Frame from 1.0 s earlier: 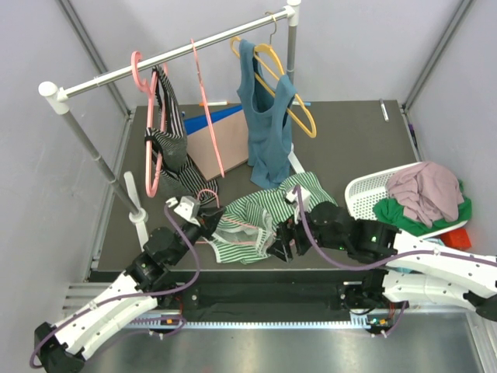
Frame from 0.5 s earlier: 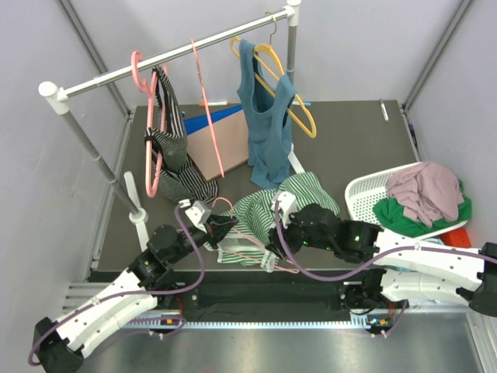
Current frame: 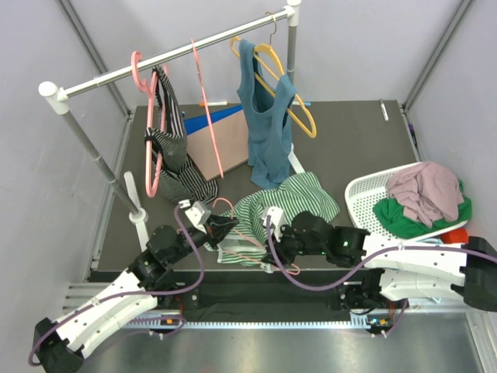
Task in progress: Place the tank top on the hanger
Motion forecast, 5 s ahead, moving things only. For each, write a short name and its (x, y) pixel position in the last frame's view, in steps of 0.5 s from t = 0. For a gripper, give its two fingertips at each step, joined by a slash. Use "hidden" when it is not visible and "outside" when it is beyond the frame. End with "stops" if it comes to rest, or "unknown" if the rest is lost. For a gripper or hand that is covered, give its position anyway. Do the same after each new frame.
green and white striped tank top: (273, 216) (274, 216) (275, 214) (266, 199) (268, 172) (262, 159) (255, 151) stops
thin pink wire hanger: (244, 244) (248, 230) (260, 214) (265, 180) (261, 137) (247, 112) (238, 94) (242, 91) stops
robot's left gripper: (237, 219)/(238, 219) (229, 209)/(243, 226) (216, 200)/(237, 217) (210, 198)/(232, 212) (210, 198)/(232, 211) (210, 199)/(232, 212) (210, 199)/(232, 213) (210, 199)/(232, 213) (210, 200)/(232, 213) (206, 199)/(229, 210) (203, 198)/(226, 207)
robot's right gripper: (262, 259)/(265, 249) (264, 250)/(265, 249) (280, 232)/(281, 232) (288, 205)/(289, 205) (283, 162)/(283, 161) (264, 123)/(265, 123) (262, 108)/(262, 108) (262, 108)/(263, 108) (255, 117)/(280, 103) (287, 159)/(313, 140) (292, 204)/(316, 192)

